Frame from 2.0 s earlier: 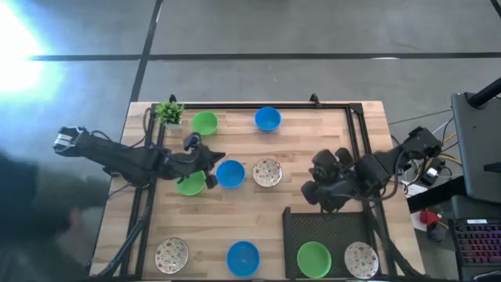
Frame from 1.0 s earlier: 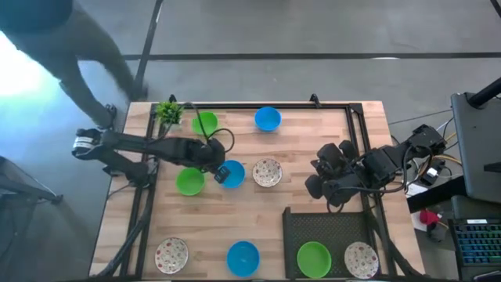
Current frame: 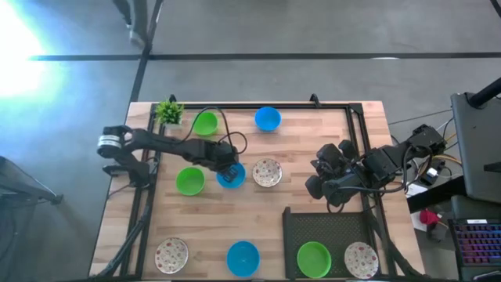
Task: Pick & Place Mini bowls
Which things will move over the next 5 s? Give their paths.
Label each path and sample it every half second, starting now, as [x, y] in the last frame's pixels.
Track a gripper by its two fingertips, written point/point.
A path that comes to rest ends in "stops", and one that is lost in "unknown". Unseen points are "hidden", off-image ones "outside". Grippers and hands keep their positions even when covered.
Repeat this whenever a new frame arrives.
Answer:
blue bowl: [230, 174] [236, 161] [243, 147] [249, 134] [263, 133] [271, 139] [274, 143] [277, 146] [288, 150] [299, 155] [310, 164]
robot's left gripper: [223, 164]/[226, 167] [225, 166]/[225, 167] [231, 148]/[231, 149] [239, 122]/[239, 122] [250, 120]/[250, 120] [260, 125]/[260, 125] [262, 136]/[262, 136] [262, 138]/[263, 139] [260, 136]/[264, 141] stops
robot's right gripper: [312, 162]/[312, 162] [311, 162]/[311, 162] [309, 161]/[309, 161] [299, 153]/[302, 148] [290, 148]/[297, 142] [286, 146]/[293, 141] [287, 144]/[292, 139] [290, 141]/[290, 140] [289, 141]/[289, 141] [303, 134]/[303, 133] [319, 149]/[319, 149]

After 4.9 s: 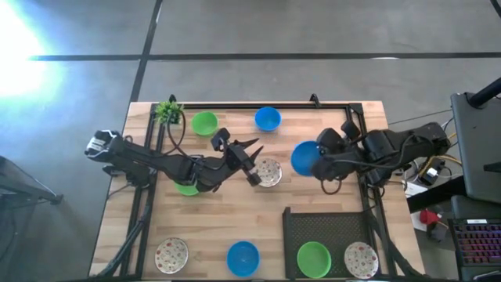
blue bowl: [308, 158] [320, 189] [328, 214] [330, 223] [330, 228] [331, 231] [332, 232] stops
robot's left gripper: [258, 139]/[262, 144] [256, 150]/[256, 150] [257, 168]/[257, 168] [257, 168]/[257, 168] [257, 168]/[257, 168] [257, 168]/[257, 168] [257, 168]/[257, 168] [257, 168]/[257, 168] [249, 164]/[249, 164] [241, 161]/[241, 161] [223, 158]/[223, 158]
robot's right gripper: [318, 144]/[318, 144] [327, 174]/[327, 174] [333, 202]/[333, 202] [334, 210]/[334, 210] [333, 216]/[333, 216] [336, 218]/[336, 218] [334, 220]/[336, 217] [336, 225]/[338, 220] [333, 212]/[333, 212] [328, 209]/[328, 209] [324, 204]/[324, 204]

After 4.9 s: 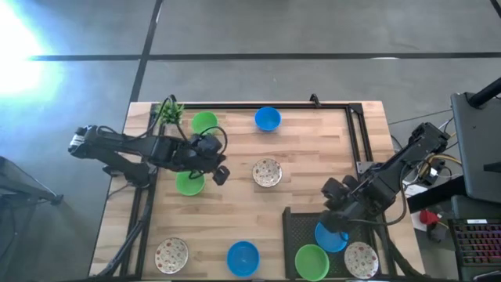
green bowl: [190, 181] [190, 181] [190, 181] [190, 181] [192, 181] [194, 180] [197, 179] hidden [231, 148] [249, 140] [258, 141]
robot's left gripper: [225, 157]/[225, 157] [214, 162]/[214, 162] [204, 175]/[205, 176] [205, 181]/[208, 184] [201, 185]/[204, 188] [201, 187]/[204, 190] [205, 189]/[205, 189] [222, 180]/[222, 180] [235, 161]/[235, 161] [247, 155]/[247, 155] [255, 152]/[255, 152]
robot's right gripper: [325, 205]/[325, 205] [317, 198]/[318, 198] [314, 191]/[314, 191] [314, 190]/[314, 190] [314, 190]/[314, 190] [314, 190]/[314, 190] [313, 187]/[313, 187] [312, 184]/[312, 184] [308, 168]/[308, 168] [300, 160]/[304, 154] [287, 158]/[292, 150]

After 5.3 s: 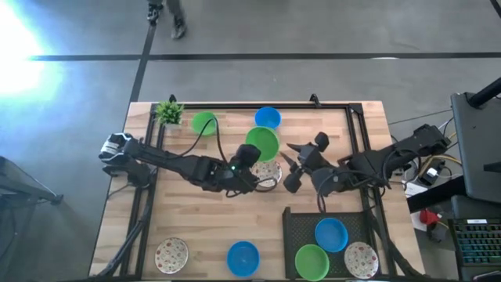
green bowl: [262, 143] [262, 144] [262, 145] [263, 145] [264, 146] [264, 147] [266, 144] [268, 138] [272, 134] [284, 136] [297, 141]
robot's left gripper: [256, 153]/[256, 153] [256, 154]/[256, 154] [255, 154]/[255, 154] [256, 156]/[256, 156] [257, 157]/[256, 158] [257, 158]/[256, 161] [257, 160]/[257, 164] [257, 162]/[258, 167] [257, 162]/[257, 167] [256, 162]/[257, 167] [251, 156]/[253, 161]
robot's right gripper: [282, 152]/[287, 145] [276, 145]/[282, 138] [275, 144]/[279, 139] [277, 140]/[278, 140] [277, 140]/[277, 140] [277, 140]/[277, 140] [279, 135]/[279, 134] [281, 128]/[281, 128] [283, 124]/[284, 124] [295, 120]/[295, 120] [309, 130]/[309, 130]

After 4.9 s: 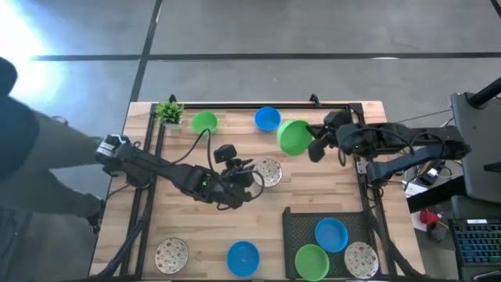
green bowl: [294, 137] [308, 169] [321, 209] [324, 248] [315, 263] [312, 262] stops
robot's left gripper: [252, 158]/[253, 163] [246, 148]/[248, 153] stops
robot's right gripper: [306, 126]/[306, 126] [314, 157]/[314, 157] [325, 195]/[325, 195] [329, 237]/[330, 237] [320, 251]/[320, 251] [317, 248]/[317, 248] [317, 251]/[319, 247] [318, 254]/[320, 248] [321, 249]/[321, 249] [319, 247]/[319, 247] [319, 238]/[319, 238]

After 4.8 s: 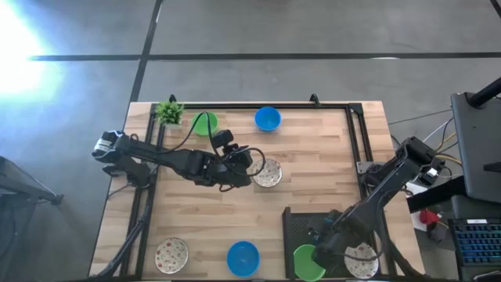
robot's left gripper: [247, 145]/[249, 150] [247, 148]/[249, 152] [245, 146]/[248, 150] [245, 145]/[248, 149] [244, 142]/[248, 146] [243, 142]/[246, 146] [236, 132]/[239, 136] [245, 124]/[248, 126] [248, 123]/[251, 125] [253, 122]/[256, 124] [254, 119]/[257, 121]
robot's right gripper: [320, 244]/[320, 244] [318, 211]/[318, 211] [312, 160]/[312, 160] [297, 133]/[297, 133] [284, 128]/[284, 128] [279, 133]/[284, 132] [285, 129]/[289, 127] [294, 128]/[298, 127] stops

